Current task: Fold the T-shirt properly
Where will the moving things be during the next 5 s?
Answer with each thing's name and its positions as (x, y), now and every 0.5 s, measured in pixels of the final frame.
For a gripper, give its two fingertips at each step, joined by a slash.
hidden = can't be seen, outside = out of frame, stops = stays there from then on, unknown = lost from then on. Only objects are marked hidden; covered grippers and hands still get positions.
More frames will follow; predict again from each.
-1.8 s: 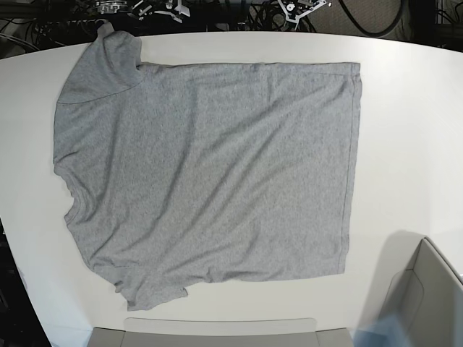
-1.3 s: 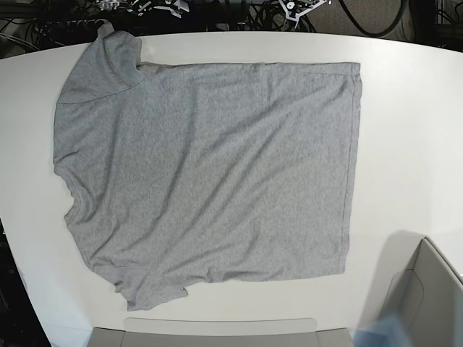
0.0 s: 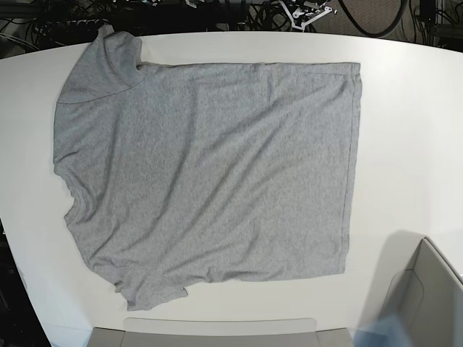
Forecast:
robot's left gripper: (298, 2)/(298, 2) (298, 9)/(297, 9) (301, 10)/(301, 10) (287, 4)/(287, 3) outside outside outside outside outside outside outside
robot's right gripper: outside outside outside outside outside outside outside outside outside outside (94, 1)/(94, 1)

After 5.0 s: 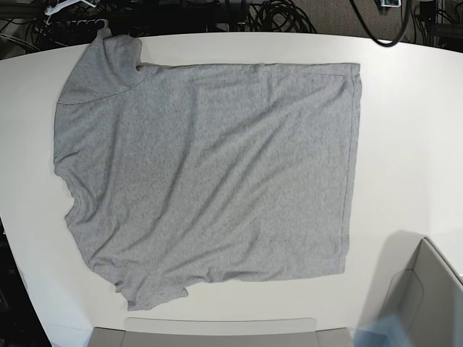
robot's left gripper: outside (385, 42)/(385, 42) (387, 71)/(387, 71) (381, 106)/(380, 106) (384, 115)/(370, 115) (383, 105)/(369, 106) (381, 100)/(367, 99) (381, 100)/(367, 99) (380, 101)/(367, 101) (381, 105)/(367, 105) (369, 129)/(358, 128)
robot's right gripper: (94, 1)/(94, 1) (100, 56)/(100, 57) (97, 83)/(97, 83) (93, 111)/(93, 111) (62, 114)/(56, 117) (58, 81)/(54, 81) (69, 79)/(66, 78) (87, 71)/(83, 72) (54, 170)/(51, 173) (116, 234)/(113, 238) (199, 289)/(197, 293)

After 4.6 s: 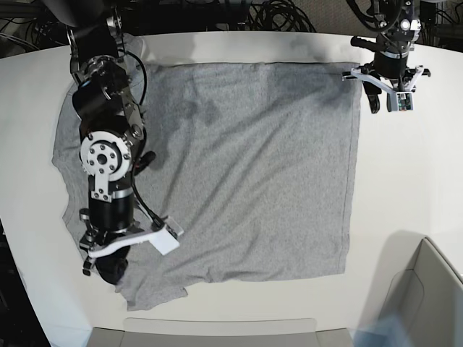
robot's left gripper: (380, 104)/(366, 103) (370, 130)/(359, 129) (384, 140)/(374, 143) (391, 135)/(381, 137) (391, 137)/(382, 139) (391, 136)/(381, 139) (394, 137)/(385, 140) (407, 147)/(398, 150) (394, 146)/(384, 149) (383, 137)/(373, 139) (382, 137)/(372, 139)
robot's right gripper: (106, 265)/(104, 269) (232, 281)/(231, 286) (373, 258)/(370, 263) (392, 286)/(389, 291) outside outside outside (193, 262)/(186, 262) (102, 130)/(94, 126) (81, 77)/(76, 71) (79, 57)/(76, 51)

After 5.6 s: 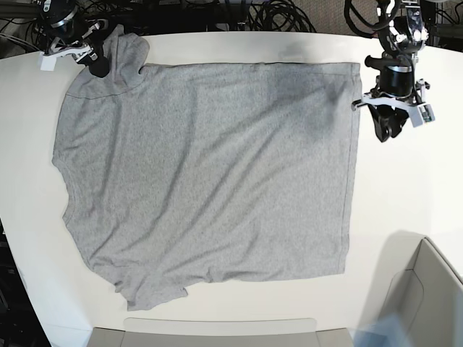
grey T-shirt: (205, 170) (205, 170) (205, 170) (205, 170) (205, 168) (211, 159) (214, 172) (215, 186) (218, 194) (219, 201) (220, 203)
robot's left gripper: (382, 133)/(372, 135) (386, 82)/(379, 90) (370, 72)/(364, 79) (345, 72)/(339, 76) (344, 72)/(343, 72) (362, 54)/(361, 54) (365, 81)/(364, 81) (371, 118)/(370, 119) (378, 136)/(377, 137) (386, 160)/(386, 161) (372, 175)/(372, 176)
robot's right gripper: (102, 71)/(98, 65) (101, 66)/(96, 61) (101, 66)/(96, 61) (99, 68)/(94, 63) (90, 69)/(90, 68) (79, 75)/(79, 75) (62, 109)/(62, 109) (64, 141)/(63, 141) (78, 168)/(77, 168) (79, 193)/(78, 192) (93, 209)/(93, 209)

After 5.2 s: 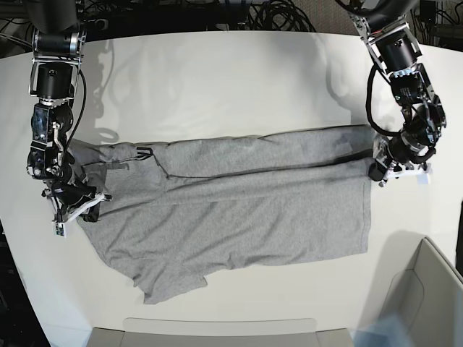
grey T-shirt: (220, 204) (220, 204) (220, 204) (220, 203) (219, 202) (225, 188) (241, 173) (240, 171) (236, 158) (233, 142) (233, 142)
robot's left gripper: (373, 177)/(373, 178) (387, 180)/(384, 184) (384, 148)/(381, 152) (344, 146)/(339, 149) (353, 129)/(348, 132) (357, 97)/(351, 99) (380, 97)/(374, 99) (357, 124)/(351, 126) (355, 96)/(349, 98) (358, 100)/(352, 101) (358, 132)/(352, 133)
robot's right gripper: (92, 218)/(92, 218) (92, 228)/(80, 227) (63, 163)/(53, 160) (88, 174)/(76, 172) (75, 160)/(75, 160) (64, 123)/(64, 123) (57, 152)/(56, 152) (116, 165)/(115, 165) (87, 116)/(87, 116) (70, 153)/(70, 153) (109, 223)/(109, 223)

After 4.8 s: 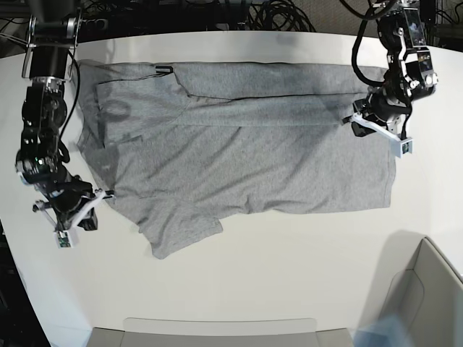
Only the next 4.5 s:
robot's left gripper: (357, 126)/(351, 127) (358, 130)/(351, 132) (358, 132)/(352, 134) (358, 133)/(351, 134) (358, 135)/(352, 136) (366, 163)/(357, 166) (391, 197)/(382, 202) (387, 193)/(377, 198) (382, 189)/(373, 194) (376, 199)/(375, 200)
robot's right gripper: (90, 217)/(89, 217) (112, 198)/(112, 198) (125, 186)/(121, 187) (120, 222)/(107, 219) (144, 213)/(131, 210) (162, 216)/(149, 213) (153, 215)/(140, 212) (152, 215)/(139, 212) (157, 213)/(144, 212) (151, 223)/(149, 223)

